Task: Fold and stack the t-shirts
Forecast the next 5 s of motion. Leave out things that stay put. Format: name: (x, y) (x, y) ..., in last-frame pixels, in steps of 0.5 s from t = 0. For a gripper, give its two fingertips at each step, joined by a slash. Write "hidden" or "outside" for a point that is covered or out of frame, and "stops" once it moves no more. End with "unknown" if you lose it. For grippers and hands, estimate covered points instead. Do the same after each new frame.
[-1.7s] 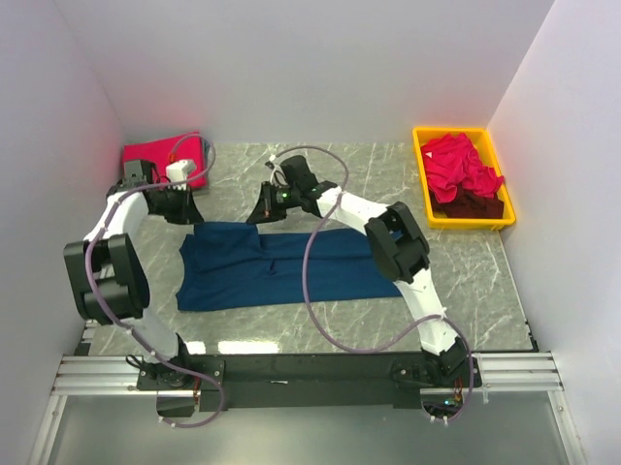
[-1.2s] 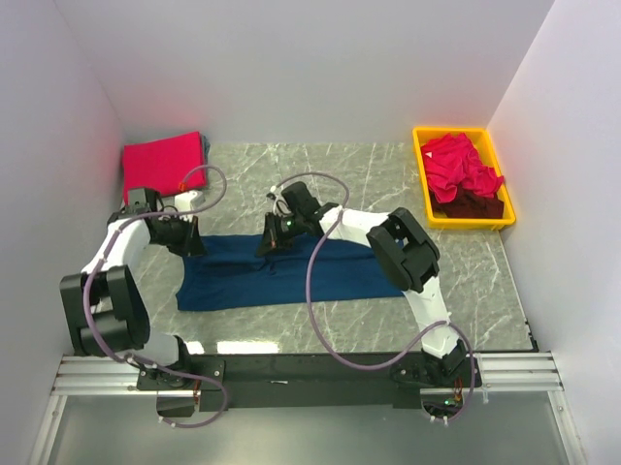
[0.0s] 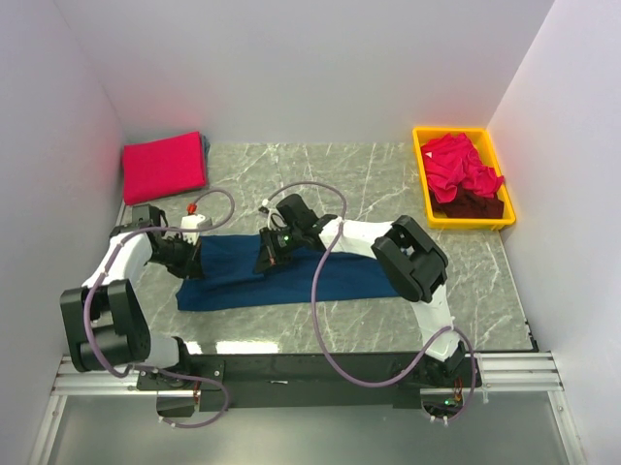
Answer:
robot's left gripper: (204, 276)/(204, 276) (204, 276)/(204, 276) (204, 277)/(204, 277) (203, 265)/(203, 265) (203, 253)/(203, 253) (191, 238)/(202, 242) (214, 270)/(223, 274) (213, 267)/(220, 270) (211, 252)/(224, 259) (186, 228)/(203, 230) (181, 228)/(197, 228)
robot's right gripper: (255, 272)/(255, 272) (253, 274)/(253, 274) (254, 279)/(254, 279) (253, 263)/(253, 263) (253, 255)/(253, 255) (259, 235)/(275, 229) (333, 237)/(342, 234) (360, 253)/(367, 249) (383, 251)/(394, 246) (400, 238)/(412, 239) (399, 239)/(402, 239)

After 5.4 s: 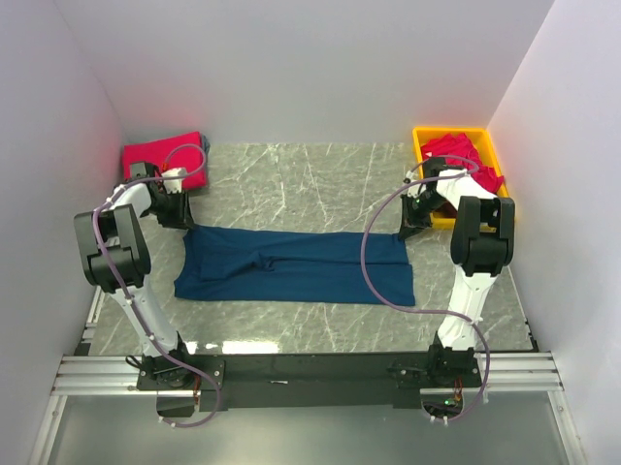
blue t-shirt with cartoon print: (294, 266) (294, 266) (294, 266) (294, 266) (294, 266) (294, 266) (294, 265) (294, 265) (293, 264) (289, 261) (285, 257)
robot's left gripper: (188, 227)/(195, 227) (186, 229)/(186, 229) (185, 227)/(193, 225) (193, 225)/(196, 225) (193, 228)/(199, 227) (190, 230)/(190, 230) (185, 235)/(189, 234) (185, 225)/(193, 225) (212, 260)/(217, 261) (223, 191)/(228, 192) (227, 189)/(227, 189)
robot's right gripper: (400, 239)/(400, 239) (404, 239)/(404, 239) (405, 239)/(405, 239) (405, 239)/(405, 239) (405, 240)/(405, 240) (406, 240)/(406, 240) (407, 241)/(407, 241) (397, 229)/(405, 229) (376, 257)/(381, 256) (352, 302)/(356, 301) (328, 266)/(330, 265)

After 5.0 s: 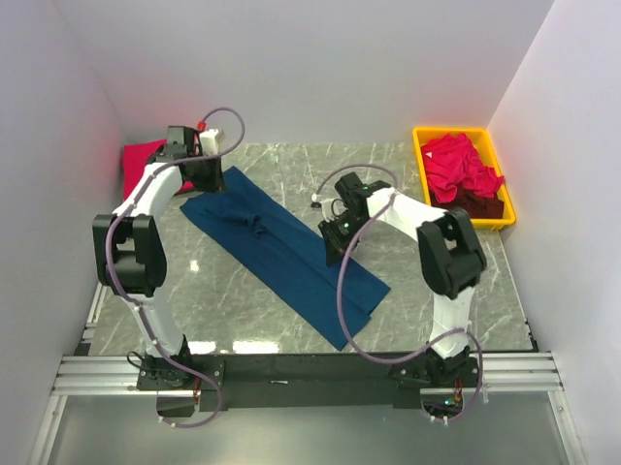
blue t-shirt with cartoon print: (284, 257) (285, 271) (299, 282) (302, 274) (305, 267) (303, 257) (297, 244) (293, 236) stops
robot's left gripper: (227, 191)/(227, 191) (227, 218)/(227, 218) (258, 215)/(258, 215) (267, 190)/(270, 190) (273, 230)/(273, 230) (274, 226)/(274, 226) (269, 207)/(269, 207) (252, 200)/(263, 198) (221, 225)/(234, 248) (247, 301)/(241, 331) (257, 310)/(251, 328)
robot's right gripper: (328, 266)/(329, 265) (319, 306)/(320, 305) (314, 287)/(317, 285) (325, 220)/(329, 220) (314, 213)/(317, 213) (309, 214)/(312, 215) (309, 190)/(312, 191) (309, 168)/(322, 171) (337, 239)/(348, 223) (334, 321)/(332, 301) (329, 331)/(324, 313)

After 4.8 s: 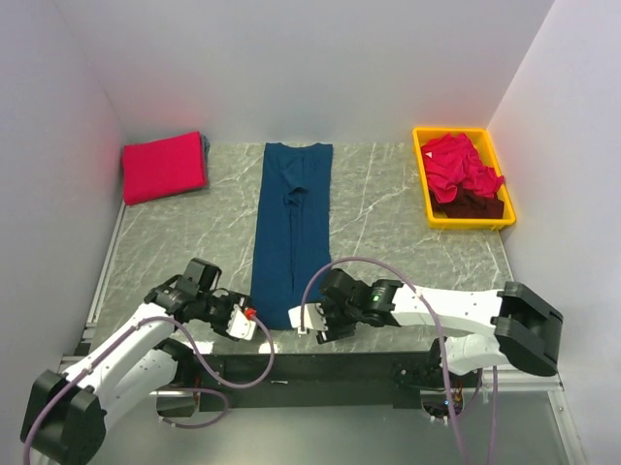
blue t-shirt with cartoon print: (293, 236) (293, 236) (293, 237) (293, 238) (294, 220) (294, 208) (294, 204) (294, 204) (294, 204) (294, 202) (295, 195)
robot's left gripper: (254, 309)/(248, 328) (261, 313)/(255, 328) (262, 316)/(261, 320) (260, 316)/(260, 316) (262, 260)/(262, 260) (262, 215)/(262, 215) (257, 192)/(259, 213) (253, 236)/(253, 259) (260, 245)/(258, 266) (259, 256)/(259, 256) (259, 235)/(259, 235)
robot's right gripper: (330, 333)/(325, 314) (326, 325)/(323, 316) (324, 318)/(324, 318) (324, 319)/(324, 319) (327, 266)/(327, 266) (322, 219)/(322, 219) (325, 213)/(326, 201) (323, 248)/(323, 236) (326, 264)/(326, 252) (327, 259)/(327, 259) (336, 226)/(336, 226)

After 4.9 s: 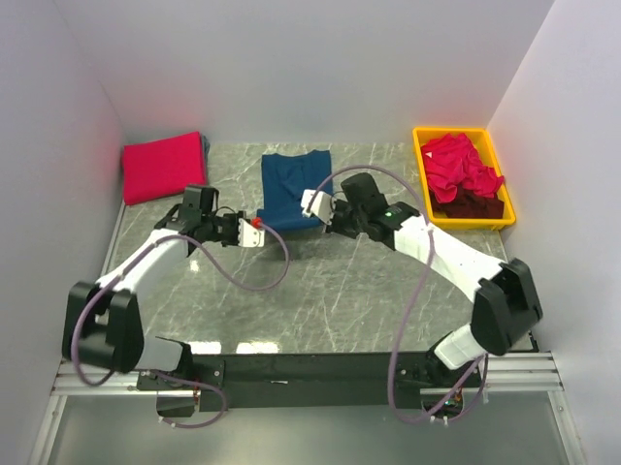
blue t-shirt with cartoon print: (295, 192) (295, 214) (296, 237) (295, 253) (293, 285) (295, 290) (295, 290) (295, 290) (295, 290) (295, 289) (296, 280)
robot's left gripper: (258, 231)/(258, 231) (261, 303)/(261, 303) (264, 236)/(264, 236) (265, 240)/(265, 240) (262, 280)/(262, 280) (256, 249)/(260, 262) (291, 246)/(292, 261) (298, 262)/(298, 272) (296, 271)/(296, 271) (295, 259)/(295, 259) (297, 240)/(297, 240)
robot's right gripper: (334, 224)/(334, 224) (352, 297)/(352, 297) (343, 252)/(343, 252) (332, 244)/(332, 244) (336, 278)/(336, 278) (330, 260)/(334, 255) (313, 237)/(314, 237) (303, 237)/(304, 237) (294, 246)/(295, 247) (287, 263)/(287, 264) (287, 264)/(288, 264)

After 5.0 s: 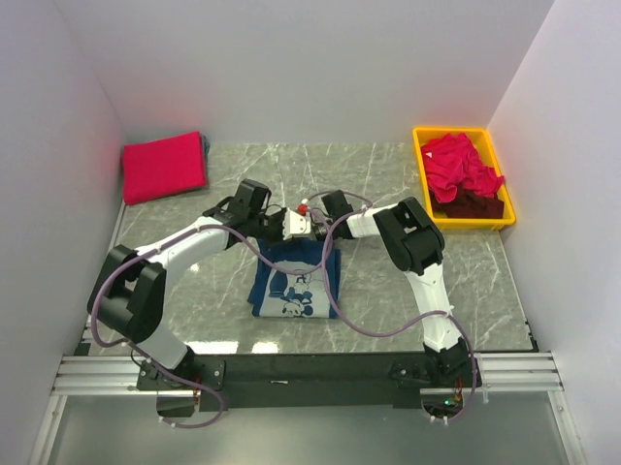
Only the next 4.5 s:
blue t-shirt with cartoon print: (296, 279) (296, 280) (296, 279) (296, 279) (296, 279) (296, 279) (296, 279) (295, 270) (298, 265) (297, 261)
robot's left gripper: (297, 240)/(297, 240) (298, 242)/(298, 242) (299, 243)/(299, 247) (267, 201)/(272, 214) (261, 237)/(270, 241) (261, 245)/(273, 247) (266, 244)/(270, 244) (261, 231)/(261, 231) (259, 238)/(259, 238) (240, 226)/(251, 227)
robot's right gripper: (287, 264)/(288, 264) (292, 265)/(293, 266) (300, 253)/(304, 253) (345, 217)/(353, 218) (342, 245)/(349, 246) (332, 252)/(338, 253) (333, 252)/(333, 252) (337, 239)/(337, 239) (342, 232)/(342, 232) (336, 223)/(343, 222)

